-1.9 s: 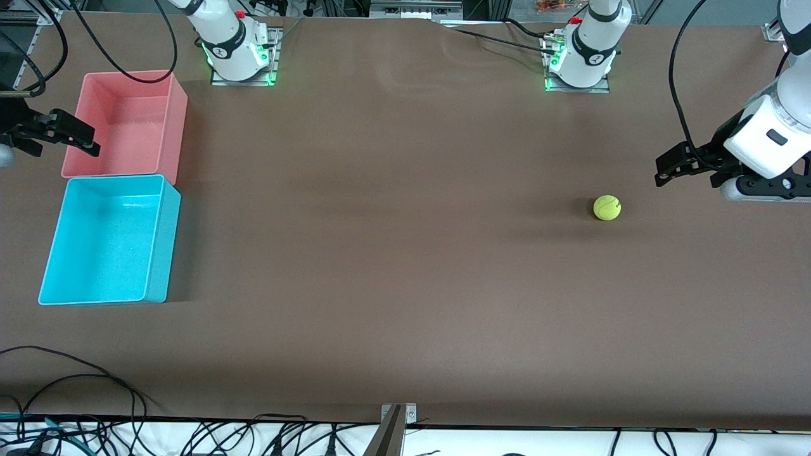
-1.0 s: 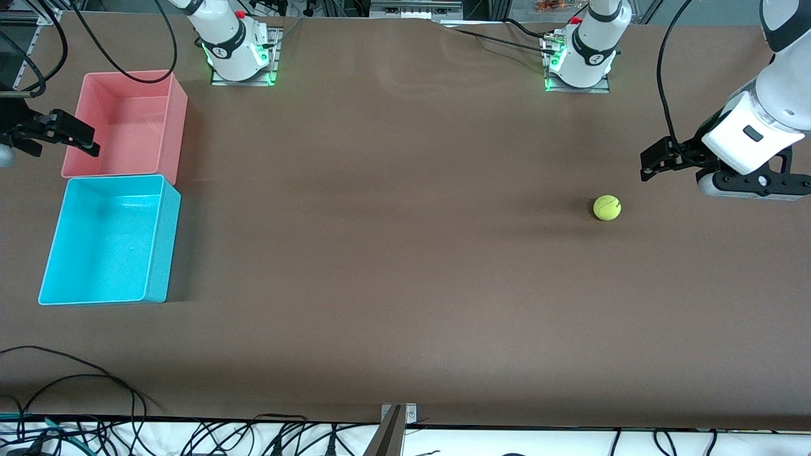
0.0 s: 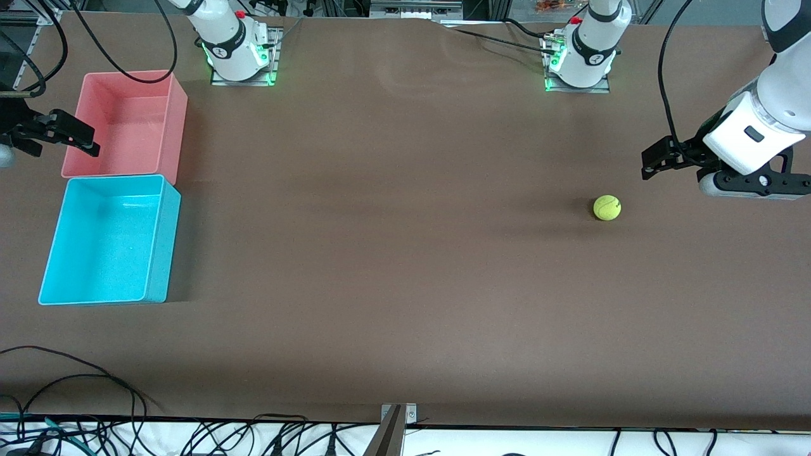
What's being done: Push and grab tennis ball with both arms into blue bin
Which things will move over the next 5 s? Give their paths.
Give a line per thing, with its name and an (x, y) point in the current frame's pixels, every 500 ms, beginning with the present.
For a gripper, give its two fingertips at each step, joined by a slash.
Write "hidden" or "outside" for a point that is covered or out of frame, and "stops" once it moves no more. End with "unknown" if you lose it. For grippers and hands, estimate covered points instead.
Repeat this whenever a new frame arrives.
robot's left gripper: (646, 173)/(696, 176) (648, 174)/(698, 176) (649, 173)/(699, 176) (652, 172)/(701, 174) (651, 170)/(701, 172) (651, 170)/(701, 172) (651, 170)/(701, 172) (654, 167)/(679, 171) (687, 181)/(688, 181) (671, 181)/(671, 181) (655, 187)/(655, 187)

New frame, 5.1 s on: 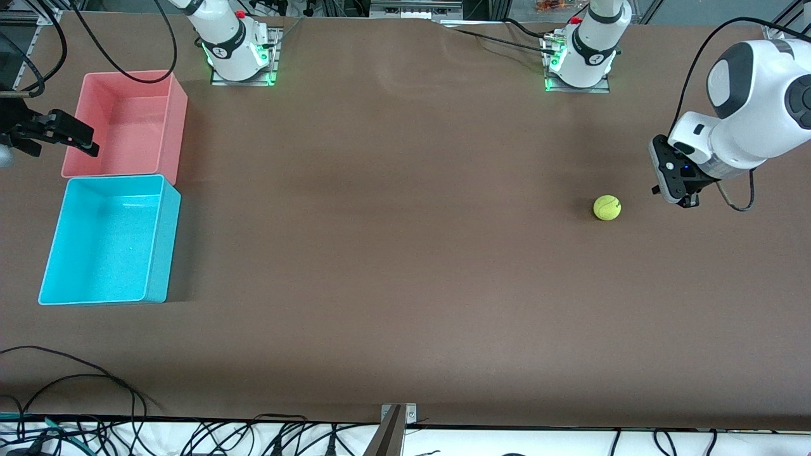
yellow tennis ball: (607, 208) (607, 208) (607, 208) (607, 208) (607, 208) (607, 208) (607, 208) (594, 212) (559, 221) (524, 231) (472, 245)
robot's left gripper: (657, 190)/(657, 191) (647, 194)/(647, 194) (648, 193)/(648, 194) (652, 197)/(652, 198) (649, 202)/(649, 203) (642, 205)/(642, 205) (639, 206)/(639, 207) (635, 204)/(635, 204) (605, 206)/(605, 206) (504, 188)/(504, 188) (539, 189)/(539, 190)

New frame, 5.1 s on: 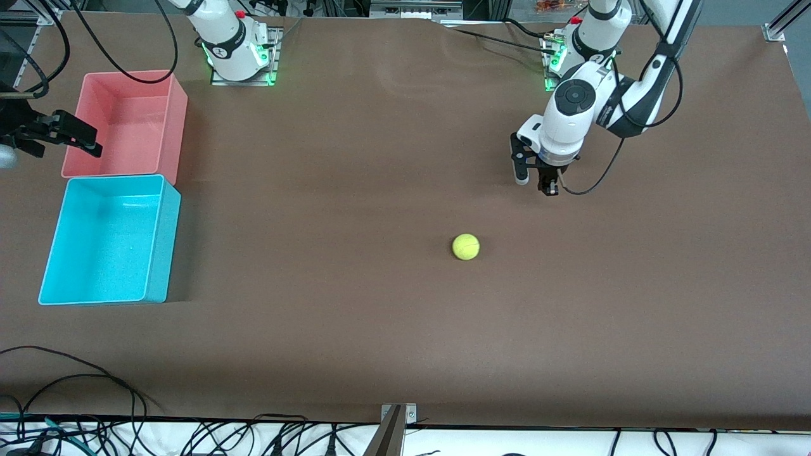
yellow tennis ball: (466, 247) (420, 255) (373, 264) (341, 264) (319, 260) (309, 260) (309, 260) (309, 260) (310, 260) (310, 260) (303, 259)
robot's left gripper: (543, 188)/(543, 188) (592, 198)/(593, 199) (593, 202)/(611, 213) (593, 209)/(631, 220) (620, 210)/(663, 217) (666, 211)/(715, 214) (681, 206)/(729, 202) (664, 203)/(710, 194) (660, 190)/(708, 186) (659, 182)/(710, 185) (660, 182)/(711, 185)
robot's right gripper: (45, 153)/(98, 152) (89, 184)/(140, 180) (143, 227)/(190, 220) (205, 272)/(247, 261) (254, 272)/(292, 259) (258, 267)/(295, 253) (260, 265)/(297, 251) (277, 264)/(312, 250) (293, 269)/(325, 255) stops

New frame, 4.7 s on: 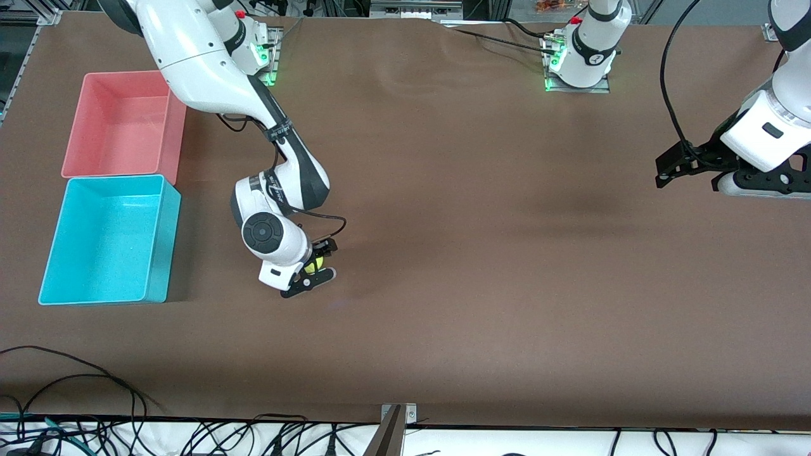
yellow tennis ball: (310, 260) (298, 258) (286, 256) (224, 243) (142, 231) (129, 214) (127, 203) (142, 208) (150, 215) stops
robot's right gripper: (295, 267)/(326, 254) (297, 265)/(320, 256) (279, 261)/(302, 252) (211, 248)/(239, 240) (125, 233)/(154, 226) (109, 210)/(132, 203) (124, 204)/(141, 197) (134, 208)/(151, 201) (130, 209)/(151, 200) (108, 214)/(132, 203) (81, 224)/(120, 212)

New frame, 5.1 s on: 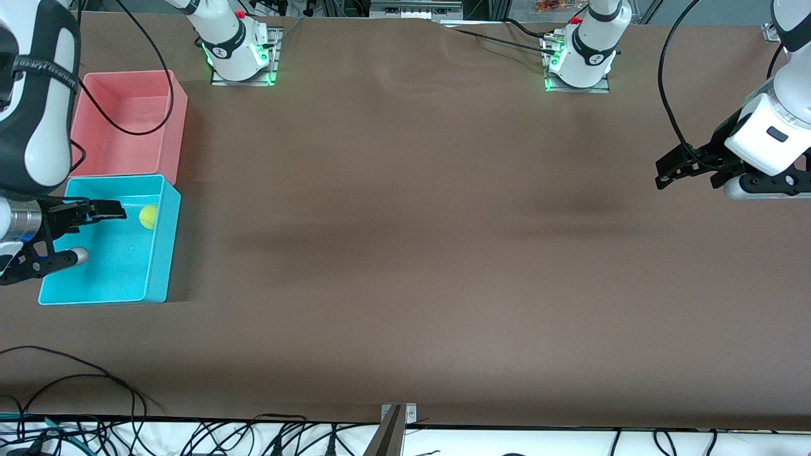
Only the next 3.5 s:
robot's right gripper: (78, 226)/(122, 214) (71, 228)/(119, 216) (47, 219)/(100, 211) (76, 218)/(125, 217) (64, 189)/(110, 194) (66, 186)/(112, 191) (57, 160)/(102, 165) (51, 149)/(98, 155)

